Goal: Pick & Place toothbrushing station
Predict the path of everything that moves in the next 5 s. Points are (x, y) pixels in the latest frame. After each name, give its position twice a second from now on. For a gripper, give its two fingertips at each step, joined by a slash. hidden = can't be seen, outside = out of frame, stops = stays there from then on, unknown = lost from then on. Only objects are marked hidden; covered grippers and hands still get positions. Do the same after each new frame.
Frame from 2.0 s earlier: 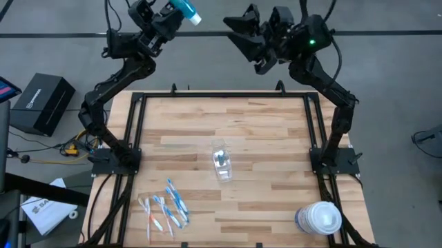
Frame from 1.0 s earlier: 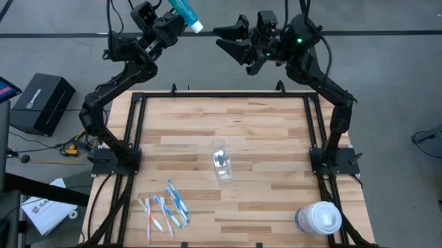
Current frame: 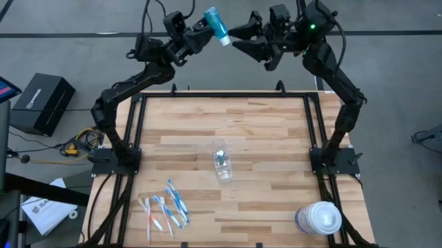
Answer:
blue mouthwash bottle with white cap: (218, 26) (217, 25) (218, 26) (219, 30) (222, 33) (224, 36) (226, 37) (228, 38) (230, 38) stops
robot's left gripper: (214, 29)/(214, 29) (214, 28)/(214, 28) (215, 30)/(215, 30) (215, 33)/(215, 33) (221, 37)/(221, 37) (221, 38)/(221, 38) (221, 39)/(221, 40) (218, 36)/(218, 36) (223, 37)/(223, 37) (228, 40)/(227, 41) (228, 41)/(228, 42)
robot's right gripper: (233, 43)/(229, 33) (232, 46)/(228, 37) (233, 44)/(229, 35) (231, 51)/(227, 42) (233, 51)/(229, 43) (234, 52)/(229, 45) (233, 51)/(232, 49) (242, 43)/(238, 36) (241, 42)/(238, 36) (239, 51)/(235, 45) (235, 54)/(231, 48)

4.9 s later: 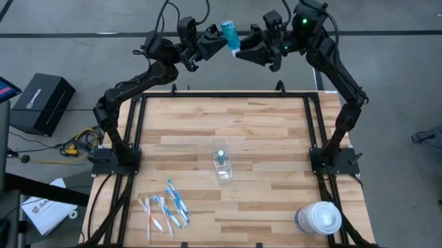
blue mouthwash bottle with white cap: (231, 39) (231, 39) (231, 39) (233, 37) (239, 24) (237, 42) (236, 84) (243, 117) (235, 115) (227, 107) (226, 107)
robot's left gripper: (228, 41)/(228, 41) (228, 42)/(228, 42) (228, 42)/(227, 42) (227, 41)/(227, 41) (226, 39)/(223, 42) (196, 31)/(193, 35) (189, 40)/(185, 45) (202, 69)/(198, 72) (207, 96)/(203, 98) (212, 99)/(208, 101) (216, 97)/(209, 99)
robot's right gripper: (235, 55)/(231, 48) (235, 54)/(232, 50) (234, 55)/(232, 52) (235, 53)/(233, 51) (241, 39)/(239, 37) (243, 57)/(241, 56) (246, 96)/(244, 97) (256, 127)/(255, 128) (246, 121)/(245, 123) (238, 115)/(238, 116) (238, 114)/(237, 116)

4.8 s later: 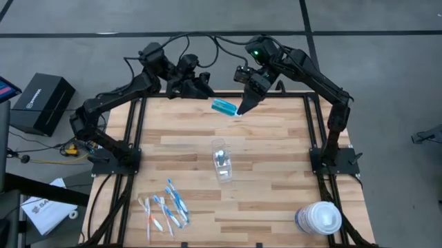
blue mouthwash bottle with white cap: (227, 107) (226, 107) (222, 107) (222, 104) (222, 100) (222, 98) (221, 99) (220, 101) (220, 102) (218, 88) (216, 69)
robot's left gripper: (214, 96)/(207, 98) (217, 101)/(210, 103) (218, 101)/(210, 103) (217, 102)/(209, 104) (217, 99)/(210, 101) (218, 98)/(211, 100) (218, 97)/(211, 99) (217, 97)/(214, 98) (216, 99)/(212, 100) (208, 59)/(206, 60) (209, 54)/(206, 55)
robot's right gripper: (238, 115)/(237, 116) (237, 114)/(237, 116) (232, 113)/(231, 115) (233, 107)/(232, 108) (233, 104)/(233, 105) (233, 105)/(232, 106) (233, 106)/(232, 108) (232, 107)/(232, 108) (231, 101)/(229, 103) (246, 52)/(240, 49) (245, 52)/(246, 45)

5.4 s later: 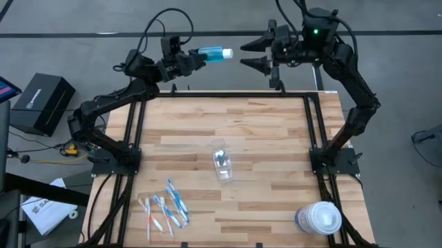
blue mouthwash bottle with white cap: (215, 54) (219, 59) (223, 59) (224, 60) (224, 62) (223, 61) (223, 60) (222, 58) (222, 58) (221, 57) (225, 53)
robot's left gripper: (210, 55)/(207, 56) (214, 58)/(211, 59) (218, 60)/(216, 60) (219, 60)/(216, 61) (218, 61)/(216, 62) (217, 61)/(215, 61) stops
robot's right gripper: (240, 60)/(240, 49) (238, 63)/(239, 49) (237, 68)/(237, 53) (237, 67)/(237, 53) (226, 73)/(225, 59) (234, 69)/(234, 55) (232, 69)/(231, 56) (231, 66)/(231, 56) (231, 63)/(231, 56) (231, 62)/(231, 56) (232, 57)/(232, 51)

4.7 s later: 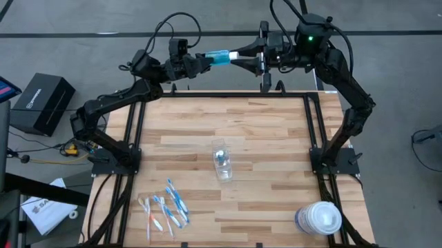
blue mouthwash bottle with white cap: (221, 57) (228, 50) (238, 96) (229, 130) (222, 136) (222, 153) (223, 156) (223, 156) (223, 156) (223, 154) (227, 153)
robot's left gripper: (217, 60)/(214, 61) (213, 51)/(207, 53) (191, 38)/(187, 42) (190, 41)/(187, 45) (190, 46)/(186, 50) (186, 47)/(182, 51) stops
robot's right gripper: (231, 61)/(231, 55) (237, 53)/(237, 47) (244, 94)/(244, 90) (231, 128)/(231, 124) (222, 135)/(223, 131) (223, 151)/(224, 147) (225, 152)/(226, 148) (226, 146)/(226, 143) (225, 150)/(225, 147) (225, 149)/(226, 145) (226, 152)/(227, 149)

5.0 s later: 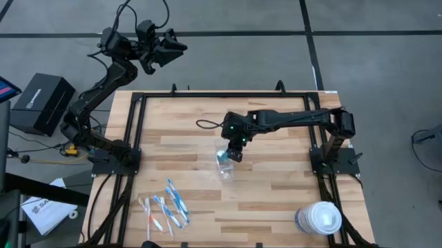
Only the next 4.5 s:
clear plastic organizer: (224, 161) (224, 160) (224, 157) (226, 154) (227, 153) stops
blue mouthwash bottle with white cap: (220, 157) (221, 157) (221, 153) (222, 151) stops
robot's left gripper: (187, 48)/(183, 53) (187, 48)/(183, 52) (187, 48)/(183, 53) (187, 48)/(184, 53) (187, 48)/(184, 54) (187, 48)/(184, 54) (187, 49)/(184, 54) (187, 49)/(184, 54) (187, 49)/(183, 55) (190, 57)/(185, 62)
robot's right gripper: (226, 152)/(227, 149) (228, 151)/(229, 148) (228, 148)/(229, 145) (229, 147)/(230, 144) (230, 148)/(231, 145) (231, 149)/(231, 146) (227, 150)/(228, 147) (227, 153)/(228, 145) (223, 148)/(226, 137) (215, 127)/(218, 115)

